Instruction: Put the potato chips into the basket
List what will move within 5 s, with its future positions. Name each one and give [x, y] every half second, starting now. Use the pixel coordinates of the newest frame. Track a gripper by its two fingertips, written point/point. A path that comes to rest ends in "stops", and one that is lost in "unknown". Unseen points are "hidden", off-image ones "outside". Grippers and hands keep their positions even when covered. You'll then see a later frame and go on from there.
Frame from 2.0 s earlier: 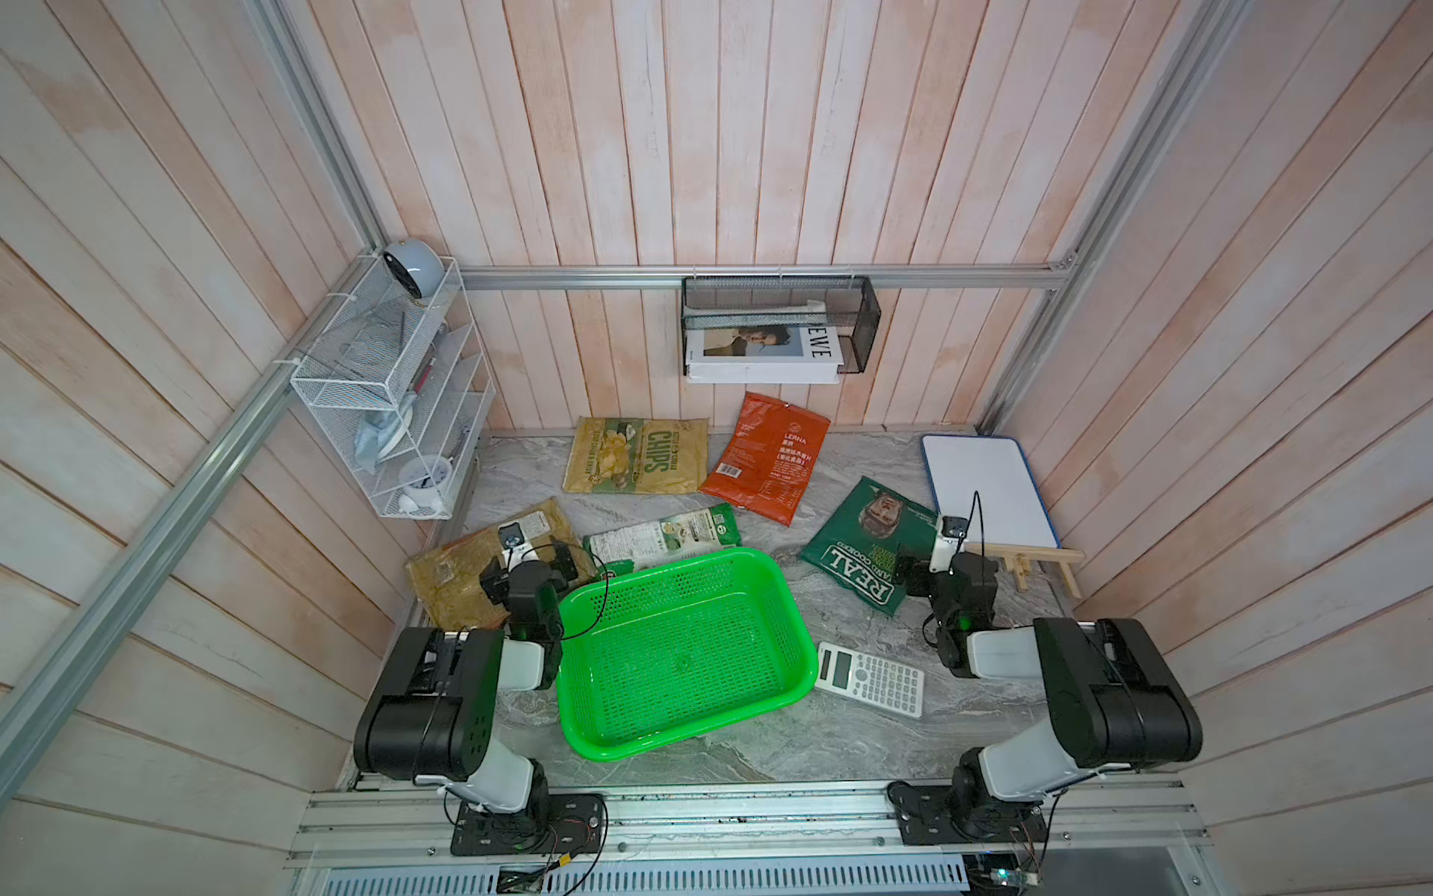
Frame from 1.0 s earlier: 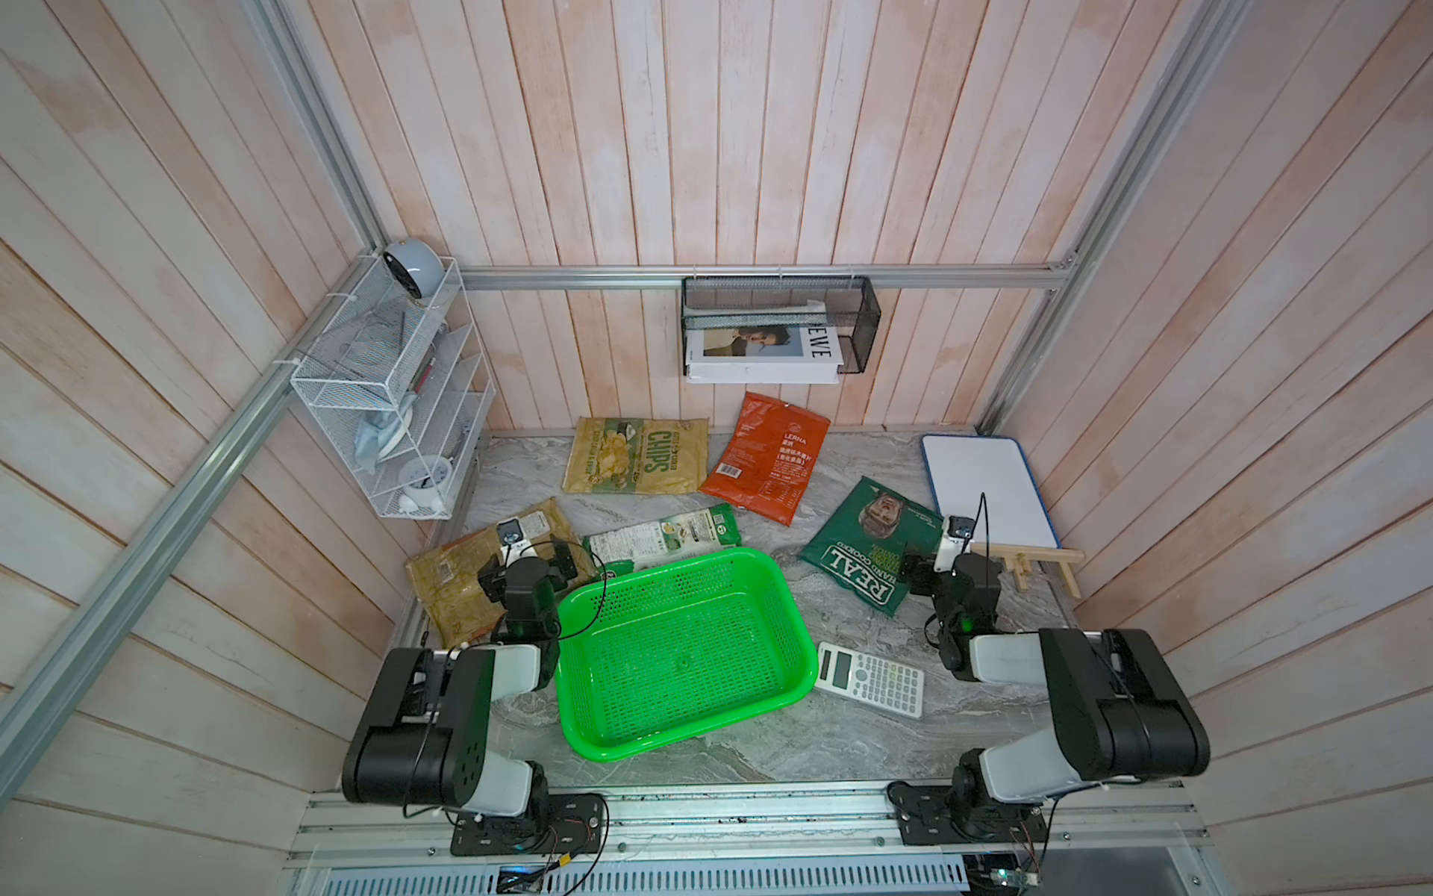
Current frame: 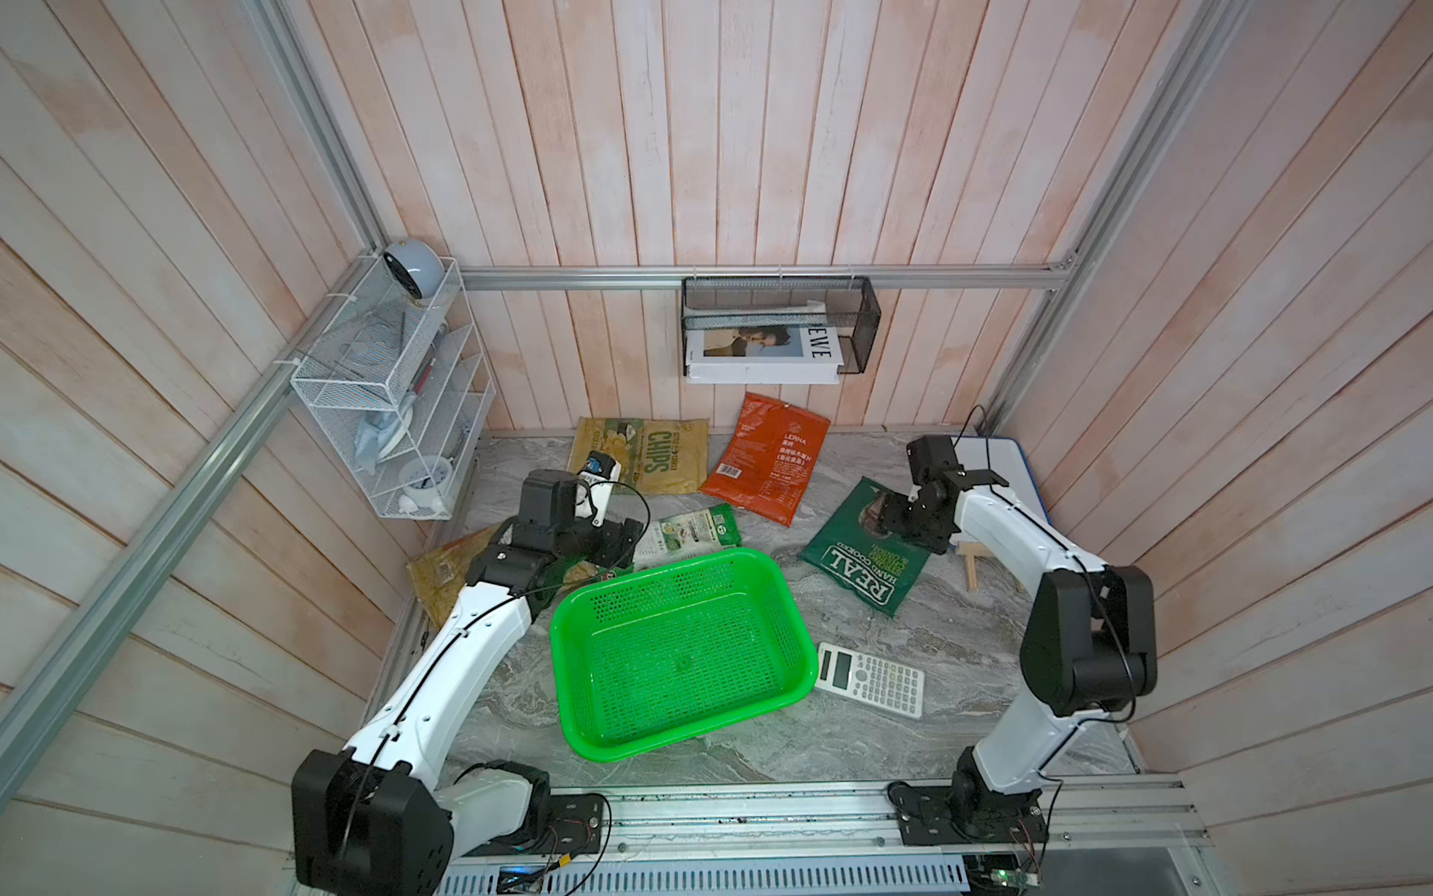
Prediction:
dark green REAL chips bag: [873, 544] [873, 544] [878, 551] [849, 531] [750, 558] [675, 627] [643, 651] [650, 654] [671, 669] stops
robot's left gripper: [593, 512]/[641, 528] [594, 513]/[642, 531] [593, 513]/[641, 531] [572, 493]/[624, 509] [506, 473]/[571, 478] [453, 476]/[526, 472] [443, 481]/[518, 475] [444, 485]/[519, 480] [451, 483]/[527, 480] [470, 488]/[542, 488] [483, 488]/[549, 486]
robot's right gripper: [882, 528]/[918, 541] [857, 543]/[882, 553] [874, 550]/[874, 550] [859, 509]/[860, 509] [764, 521]/[764, 521] [666, 614]/[666, 614] [627, 626]/[627, 626] [637, 637]/[637, 637] [685, 634]/[699, 580] [712, 669]/[723, 633] [721, 620]/[743, 584]

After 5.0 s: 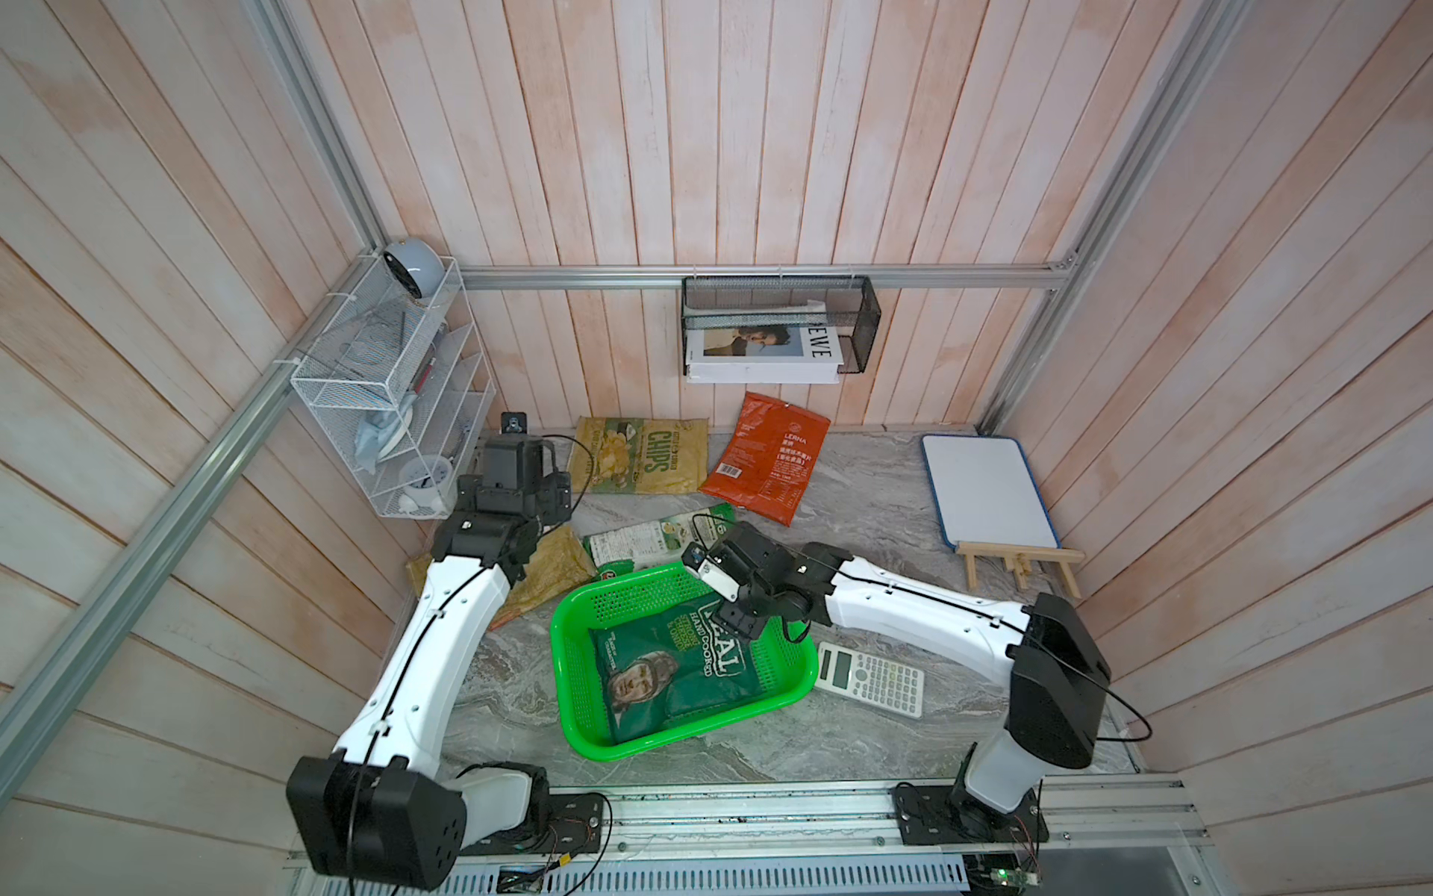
yellow chips bag with green lettering: [638, 455] [638, 455] [638, 455] [632, 454] [626, 453] [612, 452] [596, 454] [607, 495] [653, 575] [690, 627] [693, 648]
robot's left gripper: [483, 488]/[549, 486] [572, 464]/[618, 458] [614, 447]/[652, 442] [649, 477]/[684, 476] [653, 478]/[654, 478] [642, 466]/[643, 466] [631, 440]/[632, 440] [641, 475]/[642, 475] [701, 587]/[702, 587] [716, 603]/[717, 603] [705, 615]/[749, 611]
robot's right gripper: [721, 620]/[743, 584] [789, 525]/[824, 520] [783, 516]/[816, 514] [784, 524]/[817, 522] [779, 529]/[810, 527] [779, 531]/[809, 528] [797, 520]/[828, 519] [818, 532]/[847, 534] [829, 542]/[856, 548] [829, 548]/[855, 555] [817, 557]/[842, 564]

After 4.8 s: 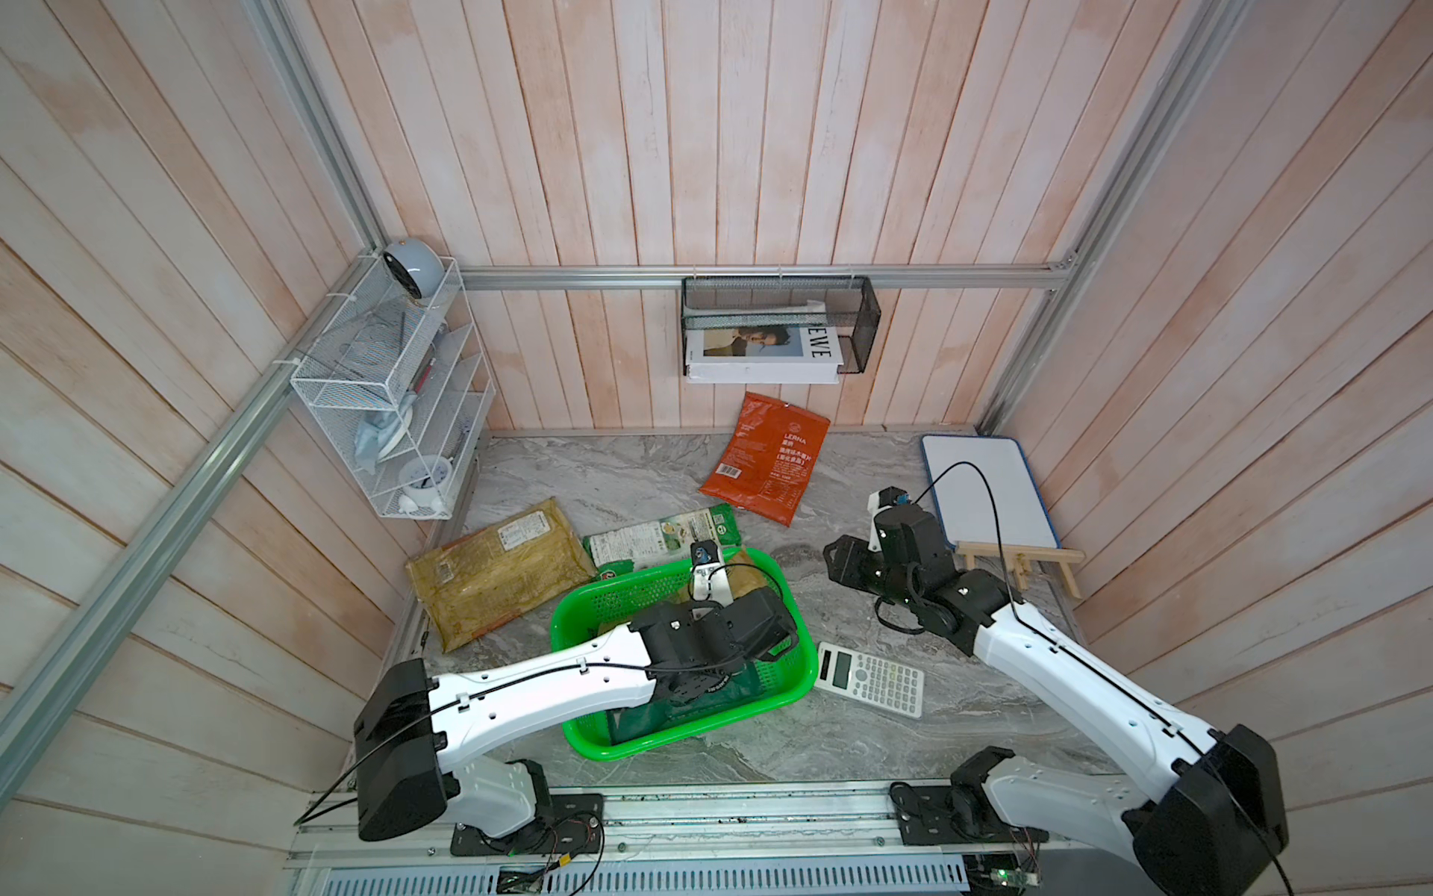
gold chips bag with white label: [497, 573] [497, 573] [497, 573] [497, 573] [497, 573] [497, 573] [497, 573] [497, 573] [507, 579] [524, 585] [526, 578]
robot's left gripper: [716, 613]/[743, 609] [675, 601]/[717, 592] [575, 603]/[615, 585] [536, 604]/[572, 580] [497, 562]/[524, 533] [505, 555]/[527, 526] [510, 566]/[530, 536] [511, 556]/[536, 527] [527, 574]/[558, 555] [564, 575]/[593, 555] [527, 549]/[559, 528]
robot's right gripper: [826, 550]/[851, 558] [768, 572]/[795, 572] [706, 636]/[735, 621] [718, 646]/[746, 627] [724, 603]/[754, 587] [734, 594]/[764, 578] [750, 603]/[780, 587] [747, 591]/[778, 577] stops

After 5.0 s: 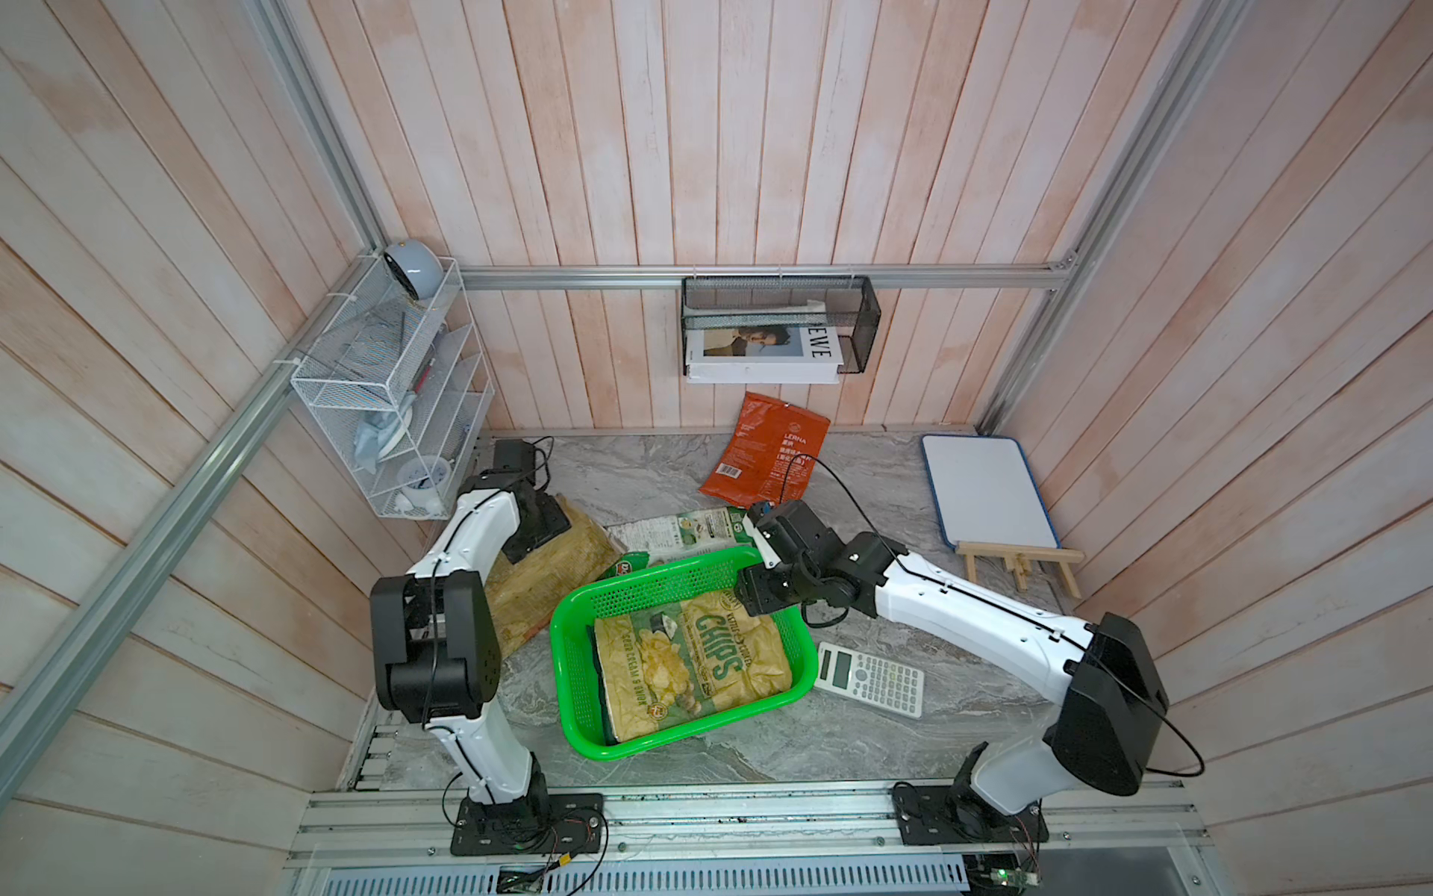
gold chips bag with white label: [526, 578] [526, 578] [520, 567] [514, 556] [524, 542] [576, 547] [641, 599] [670, 649] [676, 661] stops
robot's left gripper: [526, 549]/[558, 529] [517, 566]/[552, 552] [524, 569]/[542, 562] [523, 559]/[524, 558] [519, 517]/[520, 516] [555, 520]/[557, 519] [637, 603]/[639, 603] [652, 619]/[665, 620] [641, 619]/[674, 621] [659, 656]/[689, 659] [657, 637]/[688, 639]
robot's right gripper: [735, 592]/[768, 582] [735, 593]/[768, 582] [730, 592]/[763, 583] [729, 594]/[762, 585] [736, 581]/[770, 572] [767, 564]/[802, 558] [799, 539]/[833, 541] [793, 542]/[825, 547] [783, 555]/[815, 561] [774, 561]/[805, 566] [747, 585]/[775, 586]

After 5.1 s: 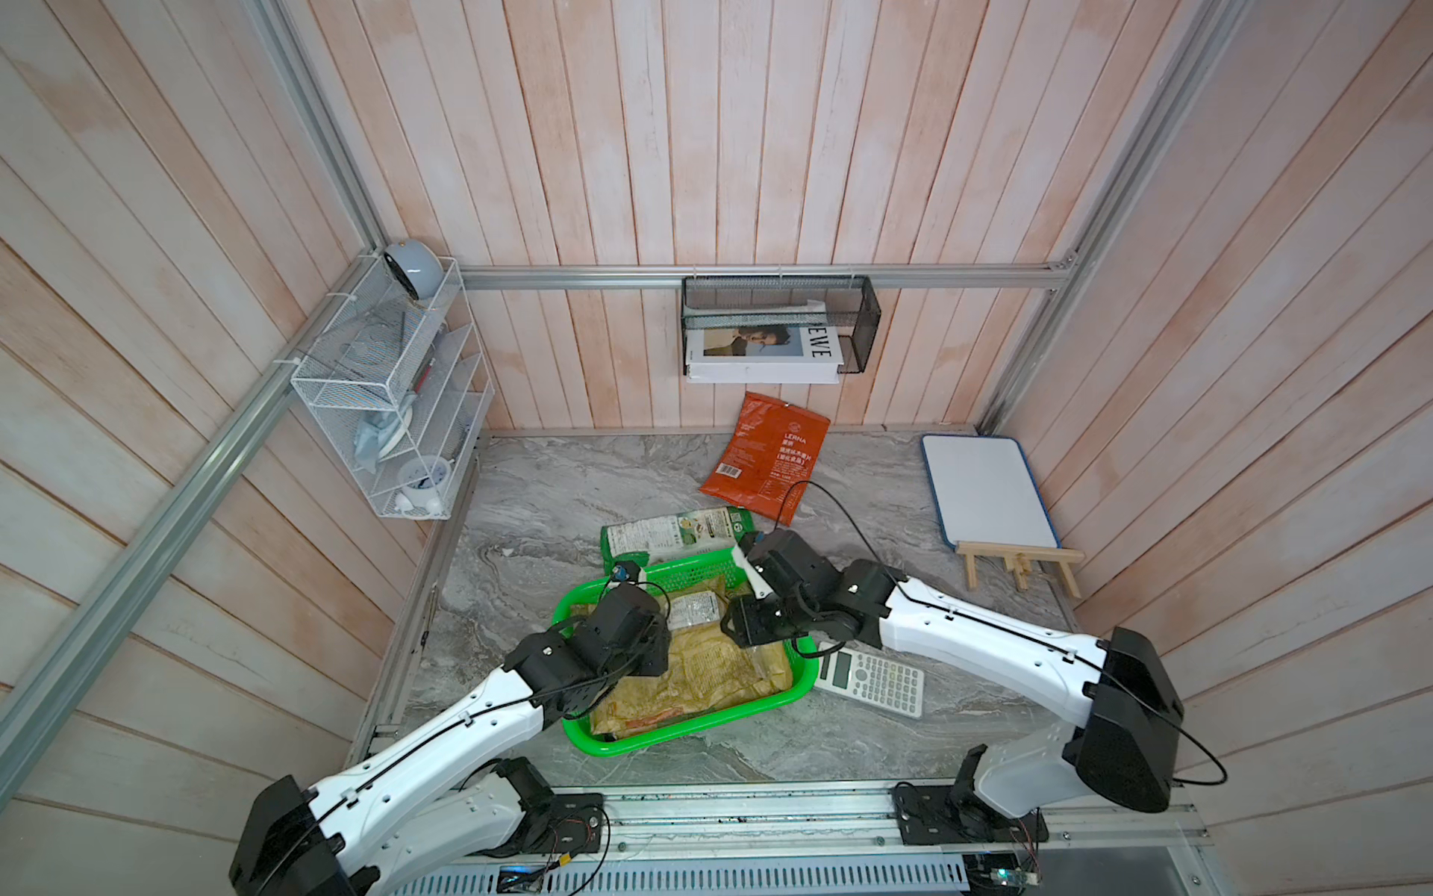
red chips bag: [766, 457] [766, 457] [766, 457] [766, 457] [766, 464] [786, 507] [796, 464] [731, 536] [694, 590] [692, 634] [691, 655]
robot's left gripper: [636, 638]/[668, 638] [598, 685]/[629, 673] [611, 609]/[642, 600] [613, 554]/[655, 555] [612, 547]/[652, 550] [609, 542]/[650, 545] [580, 545]/[624, 540] [544, 543]/[590, 535] [518, 549]/[567, 539] [499, 556]/[551, 546] [498, 565]/[549, 555]
robot's right gripper: [722, 627]/[746, 622] [723, 675]/[747, 665] [756, 530]/[791, 530] [757, 460]/[791, 459] [752, 501]/[763, 501] [782, 547]/[782, 547] [806, 496]/[806, 496] [795, 548]/[795, 547] [769, 581]/[769, 580] [757, 607]/[757, 606] [754, 618]/[753, 617]

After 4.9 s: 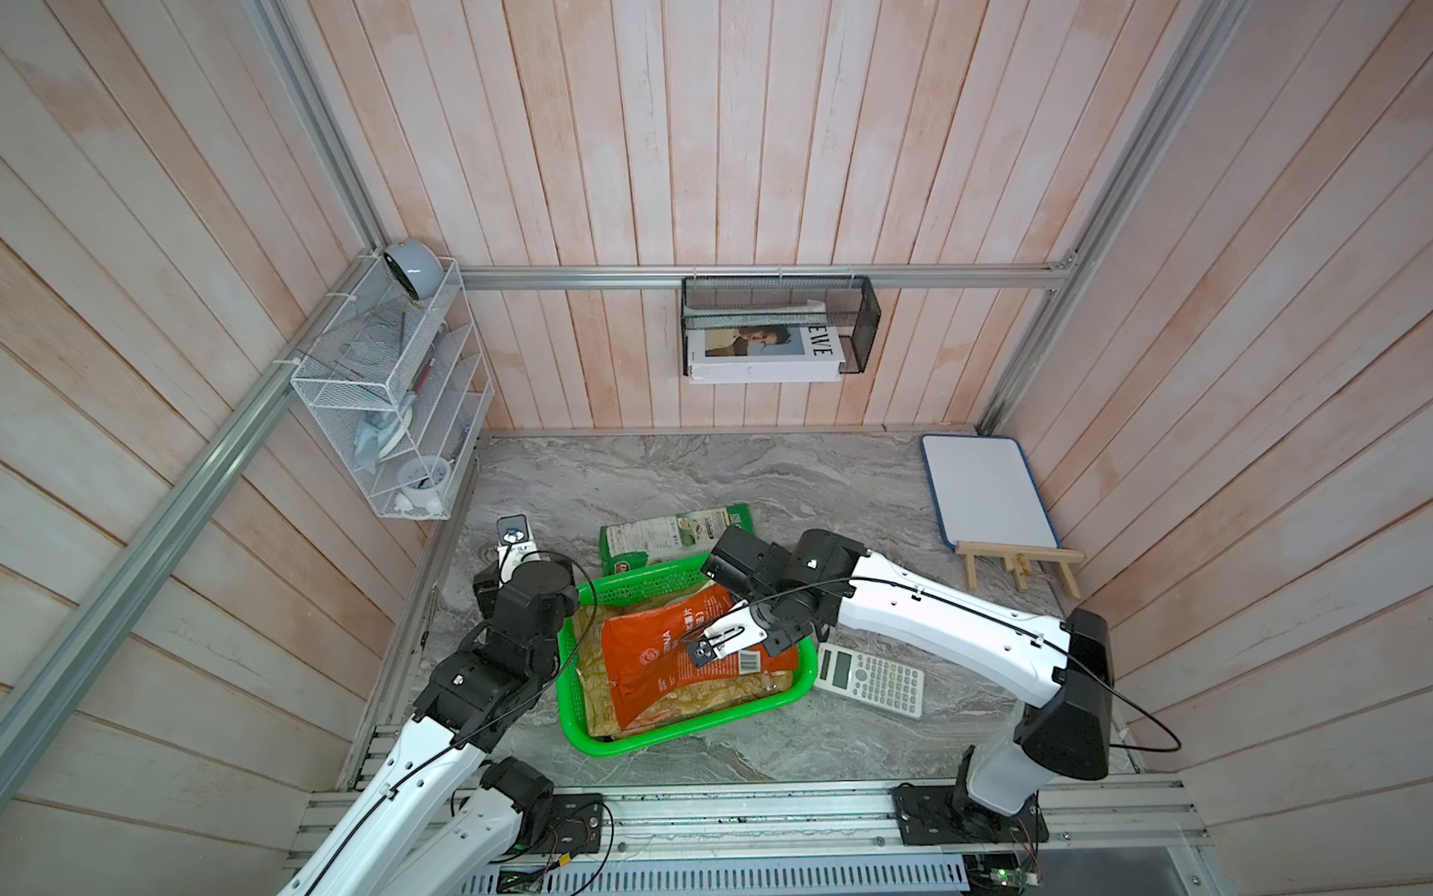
robot's left gripper: [500, 564]/[551, 554] [495, 572]/[546, 560] [497, 578]/[548, 566] [499, 576]/[550, 565] [510, 571]/[558, 561] [527, 565]/[572, 552] [578, 531]/[617, 518] [640, 548]/[676, 542] [655, 554]/[677, 553] [652, 548]/[652, 548] [635, 495]/[638, 495]
robot's right gripper: [756, 618]/[756, 618] [755, 617]/[755, 617] [753, 633]/[753, 632] [746, 625]/[733, 599] [697, 629]/[703, 589] [674, 640]/[686, 602] [695, 537]/[732, 507] [744, 532]/[787, 511] [753, 529]/[796, 509] [758, 530]/[801, 510] [766, 520]/[811, 502]

